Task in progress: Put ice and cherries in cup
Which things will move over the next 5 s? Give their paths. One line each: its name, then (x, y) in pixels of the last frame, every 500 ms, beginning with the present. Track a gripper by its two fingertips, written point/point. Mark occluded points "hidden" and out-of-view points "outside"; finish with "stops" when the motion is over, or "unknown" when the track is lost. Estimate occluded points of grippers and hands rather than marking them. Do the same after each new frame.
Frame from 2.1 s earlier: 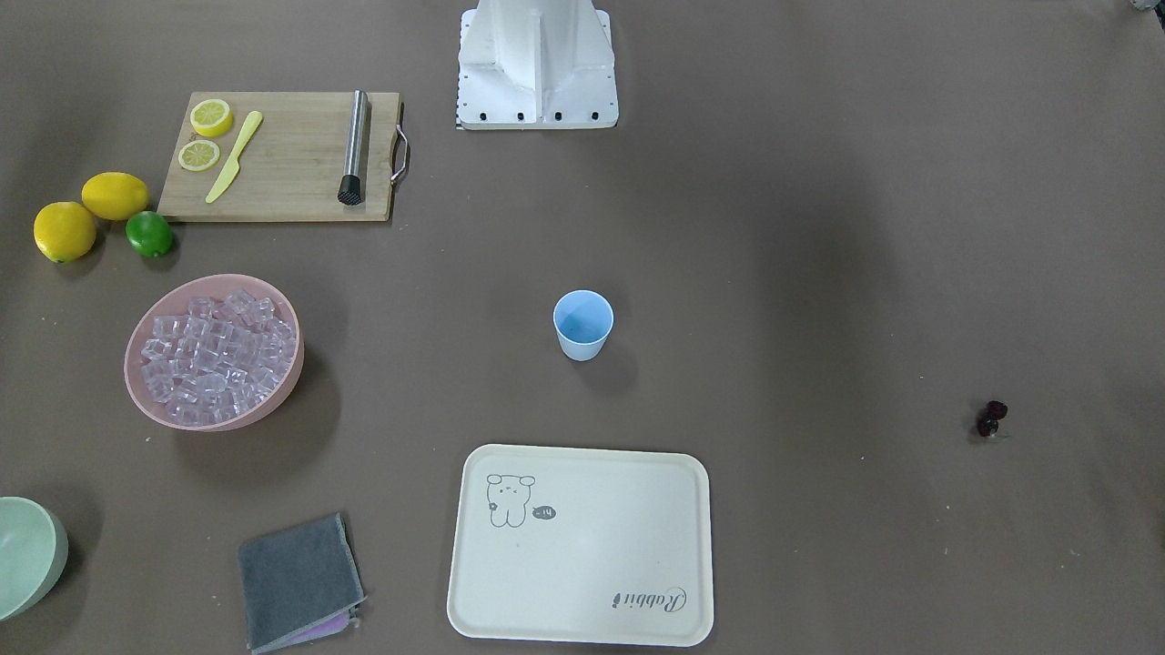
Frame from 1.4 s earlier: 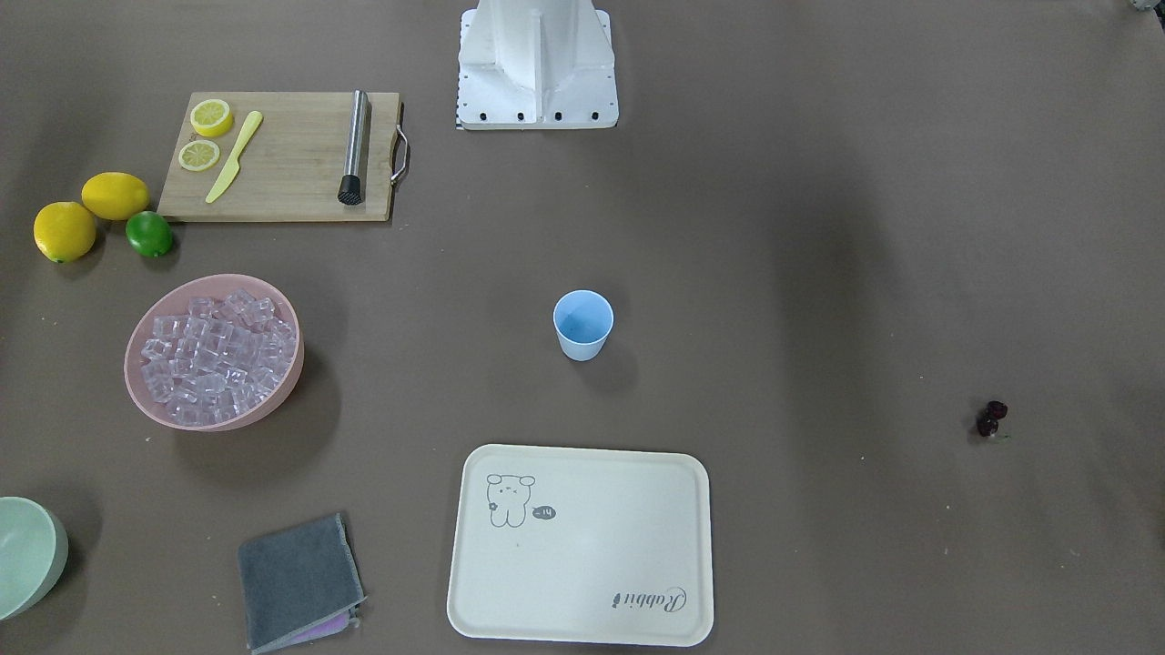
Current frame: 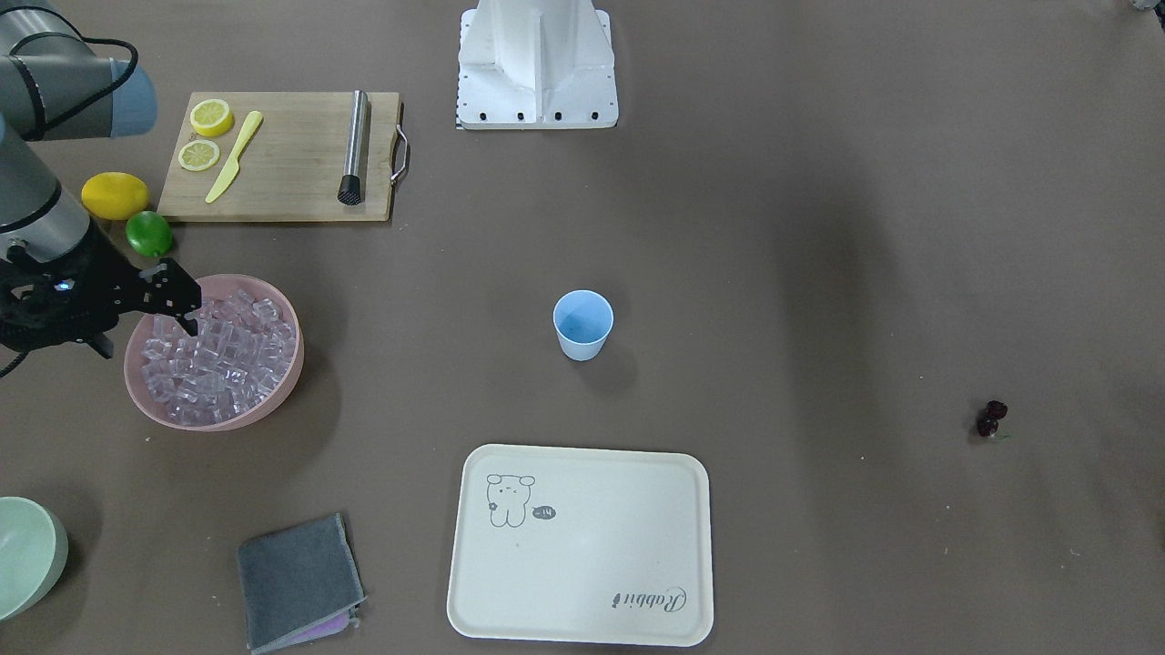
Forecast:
clear ice cube: (209, 358) (209, 358) (209, 358) (209, 358) (215, 354) (223, 348) (372, 314) (503, 303) (577, 304) (580, 316) (584, 327)
robot's right gripper: (193, 332)/(113, 351) (239, 335)/(167, 347) (244, 342)/(186, 353) (241, 348)/(193, 358) (229, 357)/(210, 361) (239, 345)/(219, 348) (382, 302)/(362, 302) (551, 294)/(533, 292) (592, 295)/(568, 293) (573, 292)/(506, 290) (361, 305)/(282, 314)

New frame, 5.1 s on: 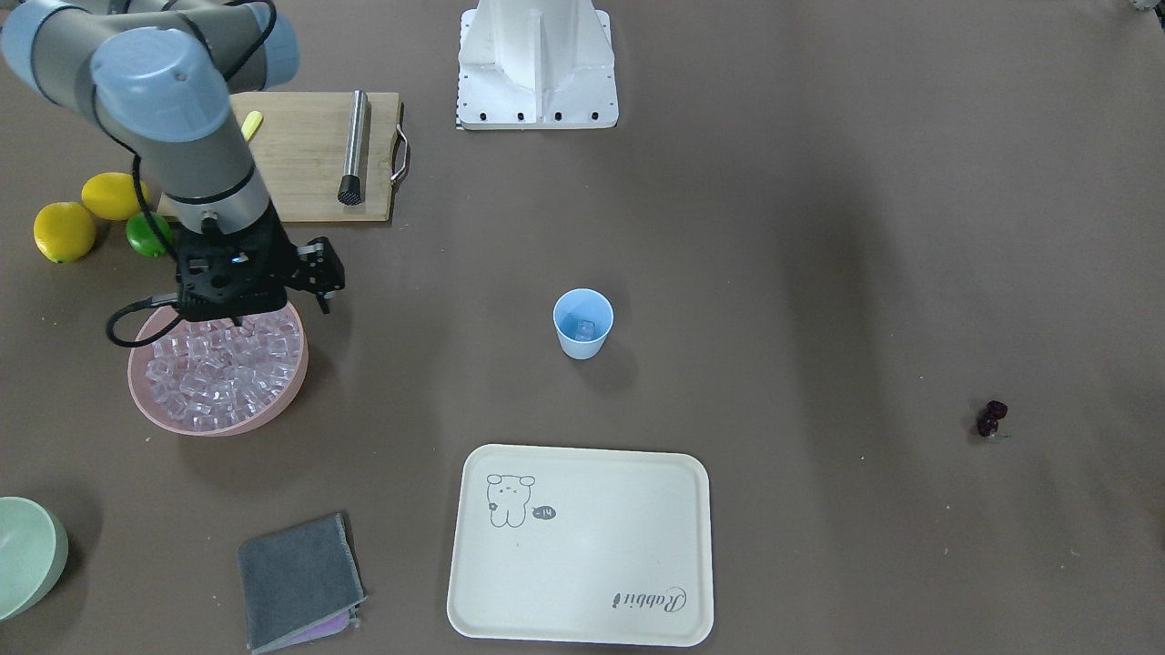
clear ice cube: (215, 358) (215, 358) (215, 360) (215, 361) (220, 362) (337, 350) (454, 339) (572, 328) stops
robot's left gripper: outside outside outside outside outside outside outside outside outside outside outside/(1128, 352)
robot's right gripper: (330, 309)/(250, 320) (248, 322)/(173, 337) (239, 337)/(171, 350) (248, 340)/(188, 352) (240, 345)/(203, 352) (241, 347)/(202, 354) (369, 316)/(329, 319) (573, 325)/(537, 321) (599, 318)/(563, 314) (578, 303)/(506, 298) (312, 288)/(232, 297)

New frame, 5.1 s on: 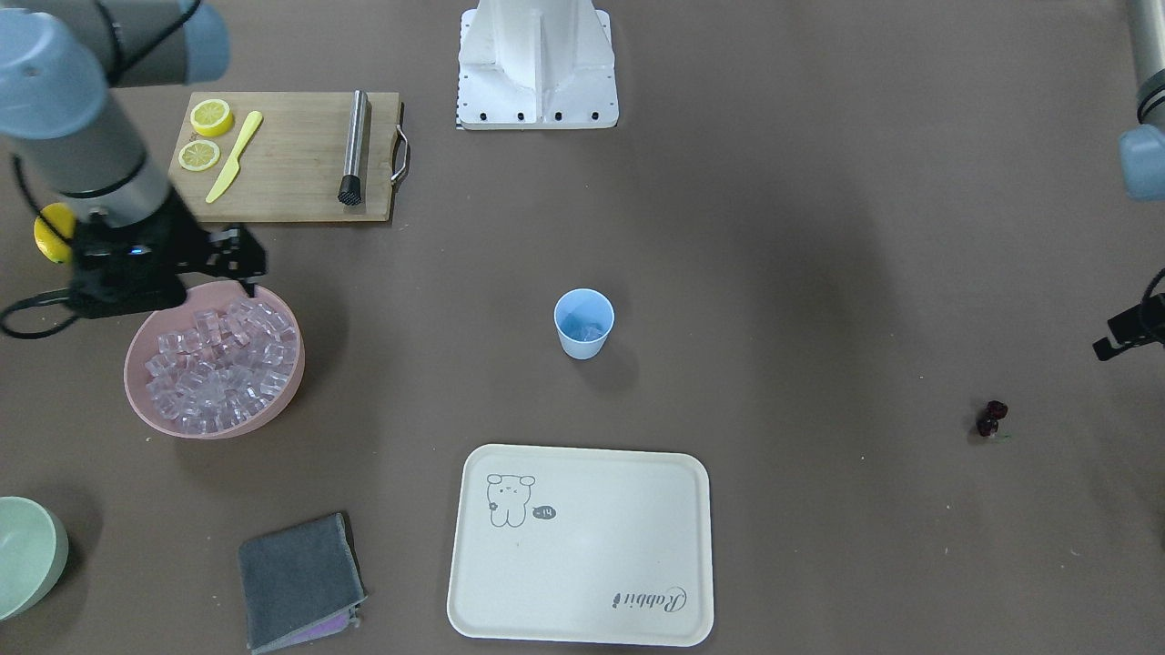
pair of dark cherries: (990, 418) (990, 418) (990, 418) (990, 418) (990, 418) (990, 418) (990, 418) (990, 418) (990, 418) (941, 399) (880, 376)
robot's left gripper: outside/(1105, 356) (1068, 376)/(999, 367) (1058, 393)/(987, 377) (1025, 394)/(958, 376) (1039, 413)/(971, 395) (1028, 414)/(982, 403) (1018, 414)/(992, 407) (1024, 414)/(985, 405) (1016, 414)/(982, 406) (997, 414)/(984, 411) (968, 408)/(957, 405)
robot's right gripper: (257, 291)/(175, 302) outside outside outside outside outside outside outside outside stops

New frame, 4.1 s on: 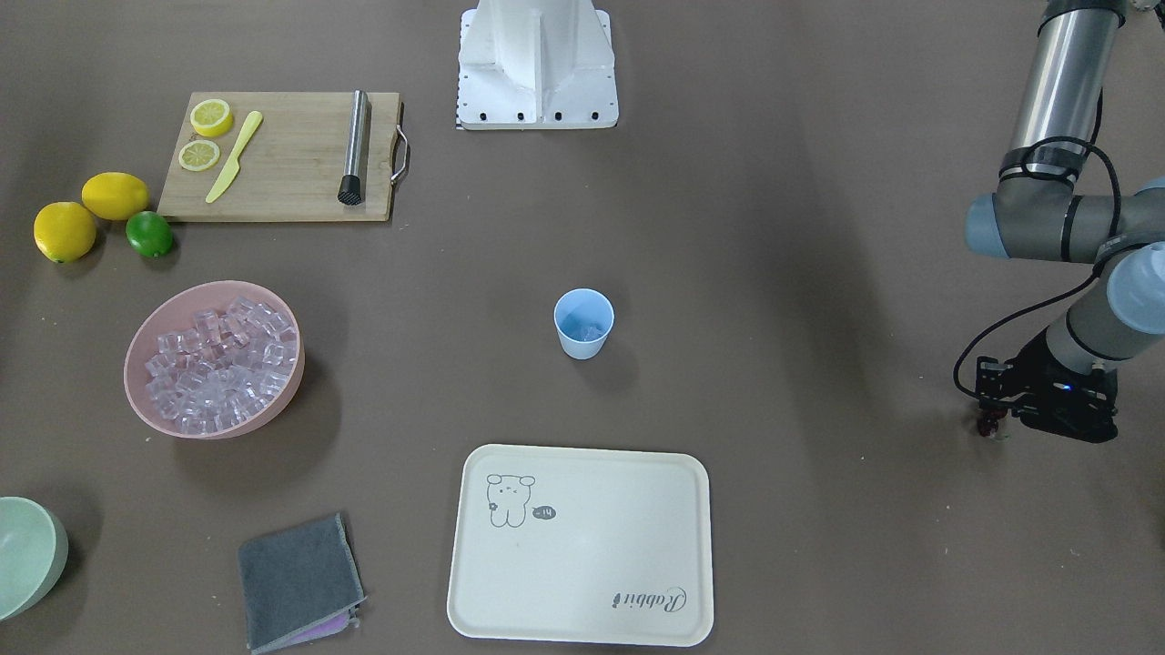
pair of dark cherries: (990, 418) (929, 395) (869, 371) (784, 338) (670, 293) (579, 261) (577, 286) (575, 310) (573, 326) stops
robot's left gripper: (1014, 414)/(980, 406) (995, 416)/(982, 412) (950, 398)/(939, 396) (739, 302)/(729, 301) (606, 243)/(596, 243) (591, 244)/(582, 243) (595, 271)/(585, 271) (609, 286)/(574, 285) (691, 299)/(626, 298) (948, 342)/(881, 338) (1140, 299)/(1075, 290)

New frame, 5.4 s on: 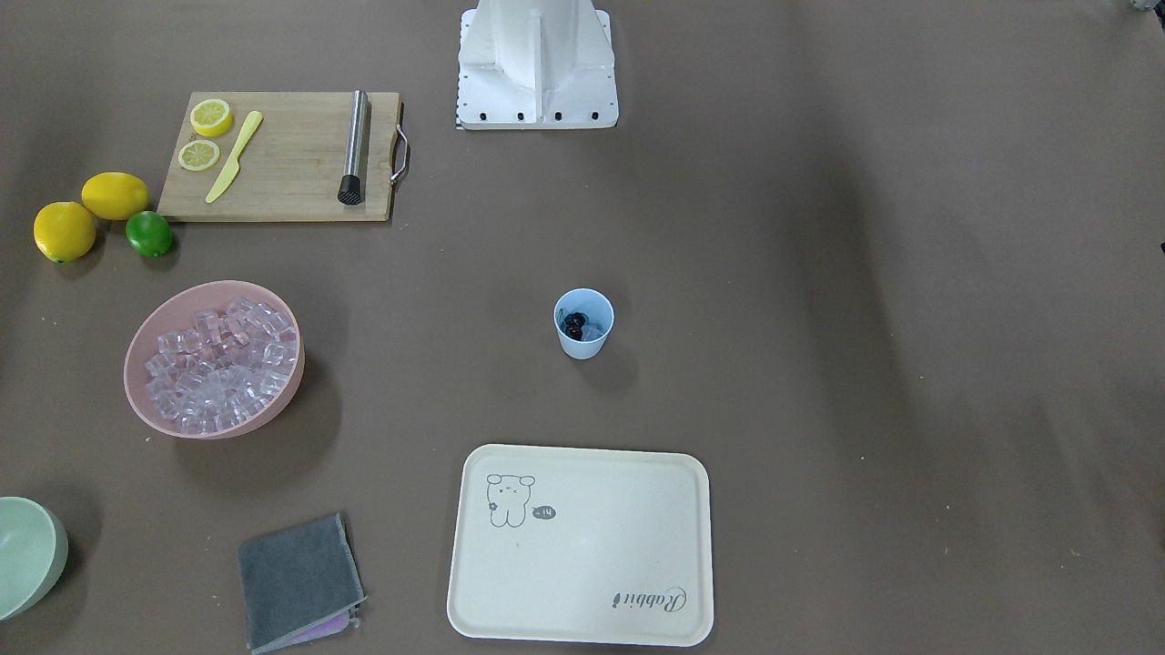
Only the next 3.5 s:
robot's left gripper: outside/(1163, 260) outside outside outside outside outside outside outside

